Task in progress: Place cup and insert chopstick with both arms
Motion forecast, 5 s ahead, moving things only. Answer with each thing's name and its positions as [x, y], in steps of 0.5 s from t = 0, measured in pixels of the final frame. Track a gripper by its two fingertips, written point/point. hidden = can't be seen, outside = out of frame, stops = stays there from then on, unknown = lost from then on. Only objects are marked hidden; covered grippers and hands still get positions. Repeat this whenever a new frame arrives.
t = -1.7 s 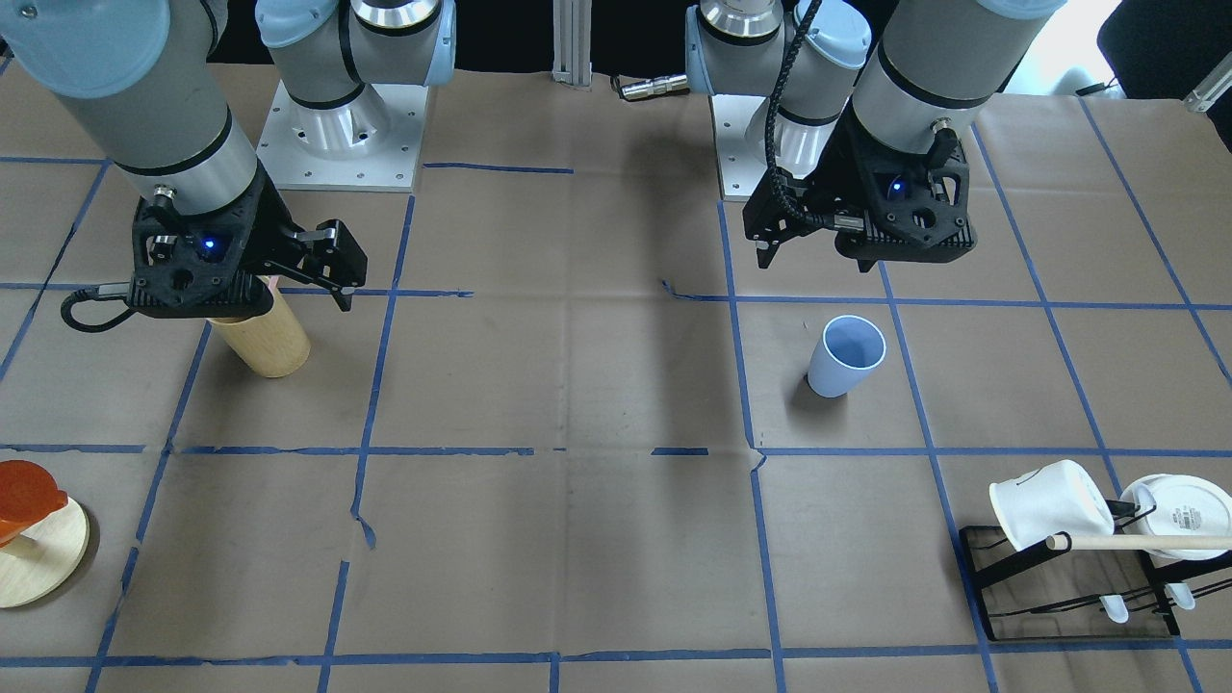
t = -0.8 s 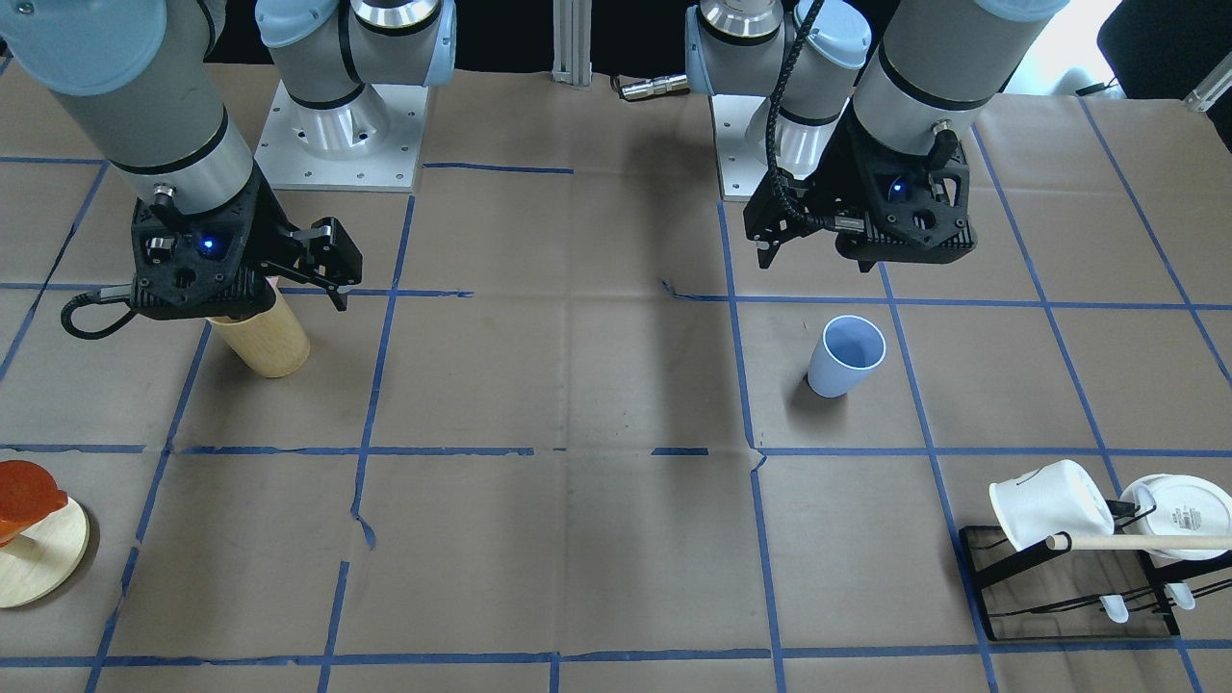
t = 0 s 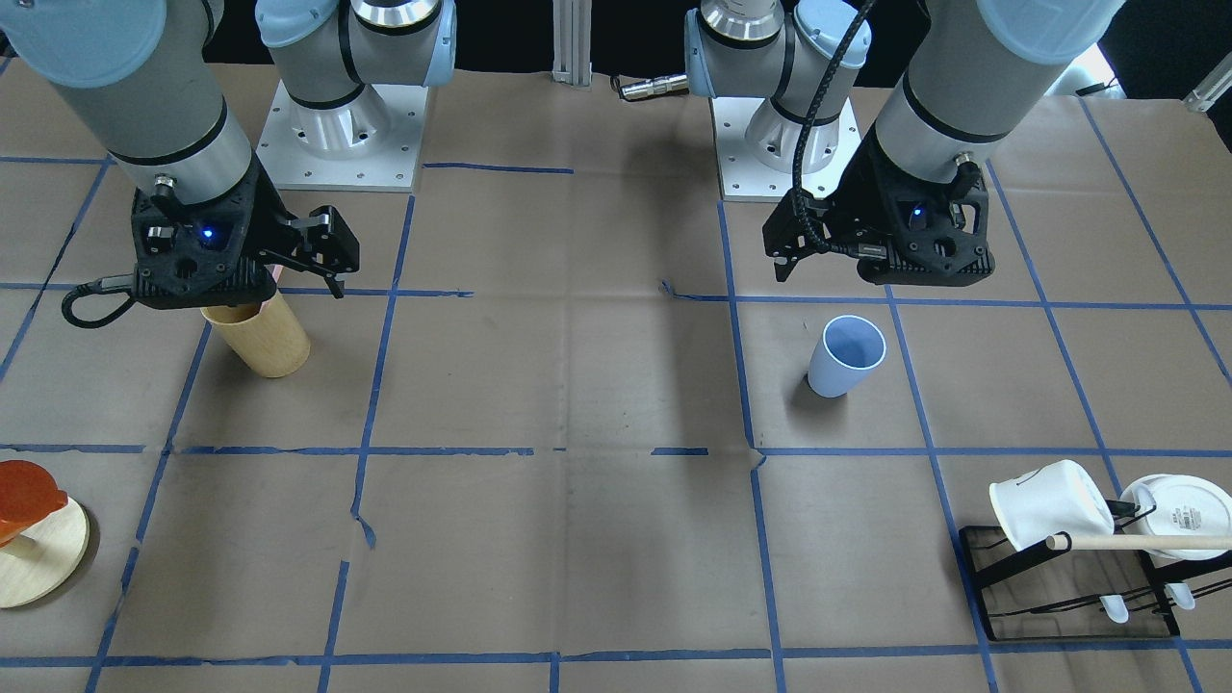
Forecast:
light blue cup: [845, 356] [844, 356] [843, 356] [841, 356] [838, 357] [835, 359] [830, 365] [793, 381] [722, 407] [655, 424] [612, 433]
robot's left gripper: [873, 280]/[785, 276] [885, 317]/[808, 313] [872, 340]/[801, 337] [857, 341]/[790, 339] [851, 352]/[792, 351] [828, 357]/[815, 357] [824, 354]/[821, 354] [787, 367]/[784, 367] [707, 393]/[704, 394] [612, 419]/[609, 420] [570, 429]/[566, 429]
robot's right gripper: [329, 287]/[230, 296] [321, 255]/[228, 283] [283, 242]/[192, 279] [292, 242]/[208, 279] [304, 242]/[227, 280] [317, 230]/[248, 275] [327, 253]/[263, 299] [324, 247]/[261, 292] [317, 240]/[259, 280] [308, 247]/[267, 276] [286, 254]/[276, 261]

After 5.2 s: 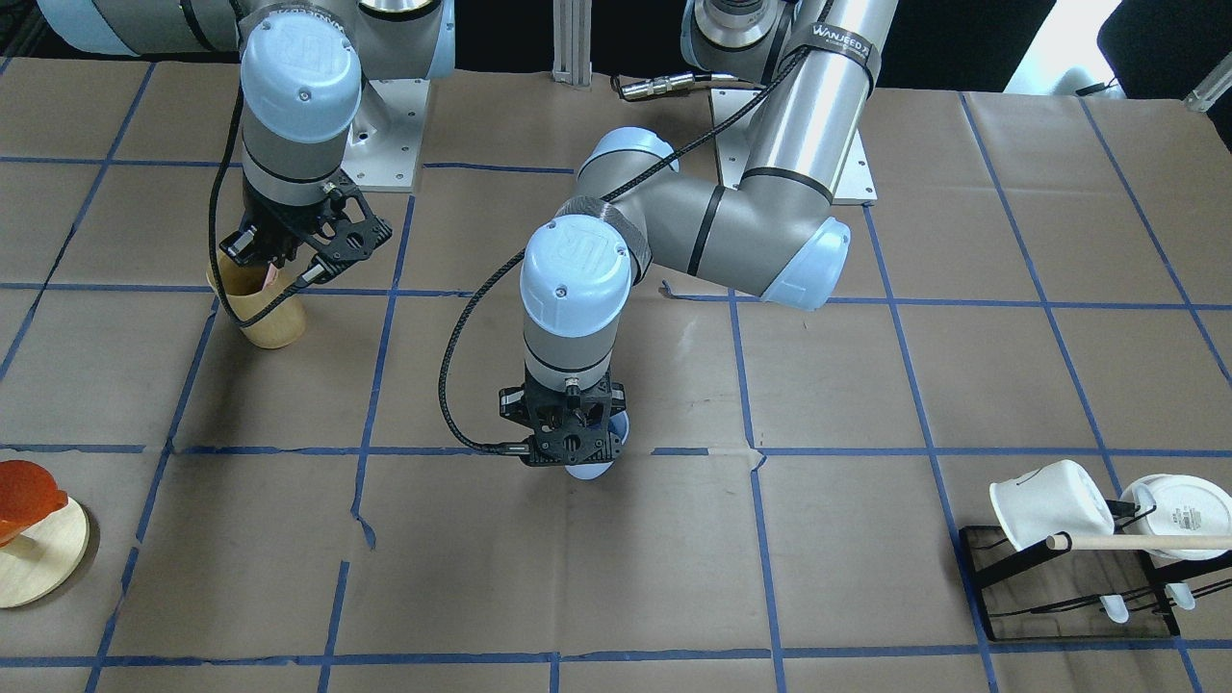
light blue cup: [593, 437] [587, 435] [581, 432] [574, 430] [571, 429] stops
pink chopstick: [266, 281] [254, 270] [242, 259] [230, 248] [282, 250] [341, 254] [401, 261] [463, 301] [525, 341] [537, 362] [537, 380]
robot's left gripper: [561, 430]/[558, 431] [557, 430]/[554, 430] [553, 427]/[549, 427] [548, 421]/[542, 421] [573, 413]/[520, 414] [631, 358]/[548, 358] [748, 274]/[660, 265] [808, 259]/[719, 245] stops
robot's right gripper: [283, 255]/[275, 260] [271, 251]/[263, 255] [232, 222]/[223, 226] [223, 195]/[212, 199] [296, 193]/[285, 198] [349, 207]/[338, 212] [401, 224]/[390, 230] [484, 285]/[473, 291] [521, 302]/[511, 308] [538, 306]/[529, 312] [560, 321]/[526, 342]

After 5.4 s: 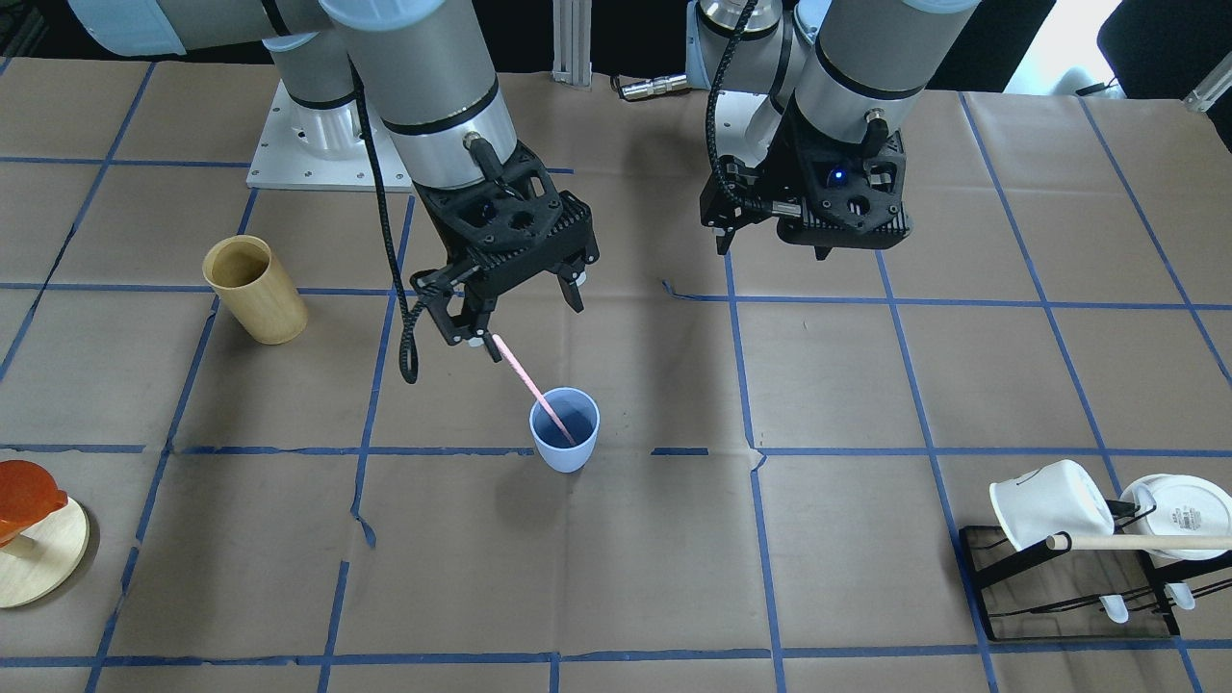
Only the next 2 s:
robot's right gripper: [567, 307]/[487, 353] [440, 265]/[337, 296] [358, 231]/[258, 237] [349, 214]/[251, 213] [352, 212]/[255, 209]

